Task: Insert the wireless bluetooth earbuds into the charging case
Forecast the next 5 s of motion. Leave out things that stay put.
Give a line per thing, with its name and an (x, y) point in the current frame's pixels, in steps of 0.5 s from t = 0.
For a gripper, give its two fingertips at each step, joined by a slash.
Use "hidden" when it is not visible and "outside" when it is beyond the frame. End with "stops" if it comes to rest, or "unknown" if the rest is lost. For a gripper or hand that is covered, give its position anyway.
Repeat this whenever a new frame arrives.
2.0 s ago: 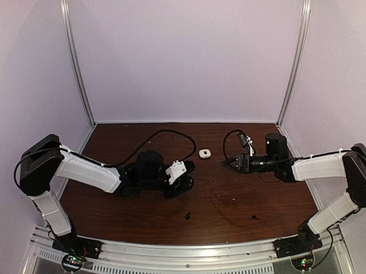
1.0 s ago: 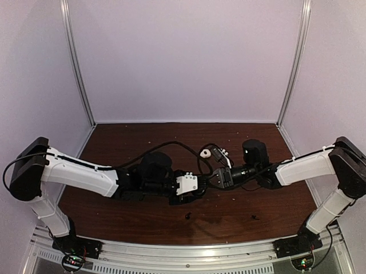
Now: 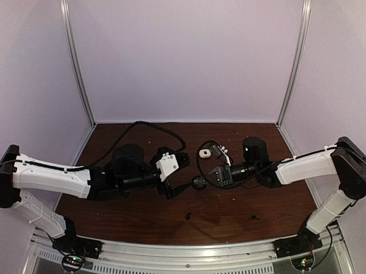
black charging case: (198, 183) (204, 146) (199, 147) (197, 148) (196, 148) (196, 148) (196, 149) (196, 151) (197, 152) stops
robot's left gripper: (183, 155)/(194, 182) (178, 146)/(190, 171) (197, 155)/(201, 169) (200, 151)/(202, 161) (201, 152)/(203, 159) (201, 152)/(203, 159) (202, 153)/(204, 159) (203, 155)/(204, 160) (203, 158)/(204, 162) (203, 160)/(204, 164) (204, 162)/(205, 166)
robot's right gripper: (199, 181)/(200, 181) (205, 146)/(204, 144) (201, 148)/(200, 145) (198, 148)/(197, 145) (198, 148)/(197, 145) (197, 149)/(197, 146) (197, 149)/(196, 146) (198, 151)/(197, 147) stops

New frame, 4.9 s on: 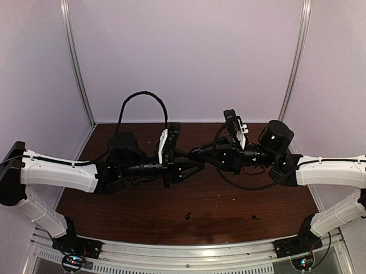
black charging case: (197, 155) (197, 155) (197, 154) (197, 153) (197, 155) (197, 157) (197, 160) (194, 164) (191, 165) (187, 164) (183, 163)
robot's left gripper: (204, 162)/(205, 166) (203, 159)/(205, 168) (202, 157)/(205, 165) (202, 155)/(205, 164) (203, 156)/(205, 161) (204, 162)/(205, 166) (202, 166)/(203, 171) (200, 168)/(200, 173) (189, 169)/(190, 173) stops
robot's right gripper: (198, 153)/(197, 150) (198, 153)/(197, 150) (198, 153)/(197, 149) (198, 152)/(197, 148) (198, 152)/(197, 148) (198, 159)/(198, 149) (200, 150)/(201, 143) (205, 146)/(206, 139) (228, 162)/(234, 159) (252, 202)/(260, 201) (252, 213)/(261, 211)

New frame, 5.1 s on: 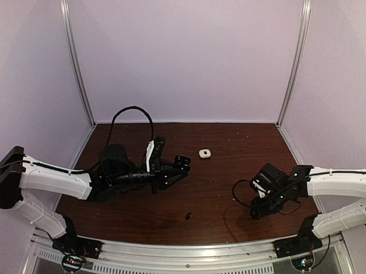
black charging case: (182, 163) (182, 163) (182, 164) (181, 163) (179, 162) (177, 163) (177, 162) (177, 162) (175, 163) (173, 164) (170, 158)
black earbud: hidden hidden hidden hidden (218, 209) (219, 209) hidden hidden hidden (211, 167) (202, 137)
robot's left gripper: (186, 170)/(187, 173) (186, 170)/(187, 173) (186, 170)/(187, 174) (185, 169)/(186, 172) (182, 168)/(183, 171) (181, 170)/(182, 173) (181, 169)/(182, 172) (181, 169)/(182, 172) (180, 168)/(181, 171) (177, 170)/(179, 174) (175, 162)/(176, 167)
robot's right gripper: (251, 215)/(260, 212) (250, 219)/(258, 216) (246, 217)/(249, 216) (223, 208)/(225, 207) (212, 200)/(219, 198) (211, 206)/(217, 202) (214, 211)/(219, 206) (216, 210)/(218, 208) (217, 200)/(218, 199) (210, 159)/(211, 158) (202, 132)/(203, 132)

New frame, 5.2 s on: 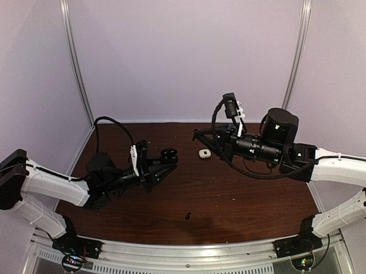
black earbud: (194, 136) (178, 147) hidden hidden hidden hidden hidden hidden hidden hidden hidden
robot's right gripper: (195, 135)/(195, 134) (177, 148)/(178, 146) (171, 154)/(172, 153) (171, 155)/(172, 154) (170, 159)/(171, 157) (169, 164)/(174, 156) (176, 160)/(181, 152) (176, 160)/(177, 158) (173, 158)/(174, 157) stops

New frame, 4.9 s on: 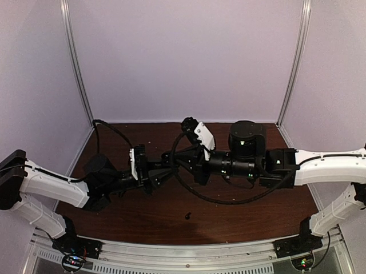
black charging case: (169, 159) (169, 156) (169, 153) (169, 155) (171, 160) (174, 165) (177, 164) (169, 159) (157, 155) (150, 154) (149, 154)
robot's left gripper: (177, 163)/(179, 169) (176, 161)/(178, 166) (174, 156)/(177, 161) (174, 156)/(177, 161) (178, 163)/(179, 168) (181, 170)/(182, 176) (184, 168)/(184, 173) (179, 161)/(180, 166) (160, 158)/(161, 162) (155, 158)/(157, 161) (154, 158)/(156, 161)
robot's right gripper: (172, 157)/(172, 156) (183, 149)/(185, 148) (177, 146)/(182, 142) (167, 154)/(172, 151) (167, 159)/(169, 157) (168, 168)/(171, 161) (168, 163)/(174, 150) (191, 140)/(205, 119) (188, 187)/(196, 166) (187, 221)/(185, 207) (189, 223)/(187, 211)

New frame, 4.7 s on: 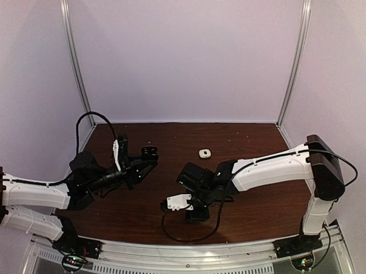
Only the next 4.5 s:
robot's right gripper: (187, 222)/(185, 209) (190, 221)/(188, 209) (192, 215)/(195, 205) (185, 218)/(191, 207) (186, 220)/(188, 208) (187, 217)/(188, 208) (188, 209)/(189, 202) (188, 209)/(190, 203) (197, 210)/(199, 207) (200, 211)/(205, 204)

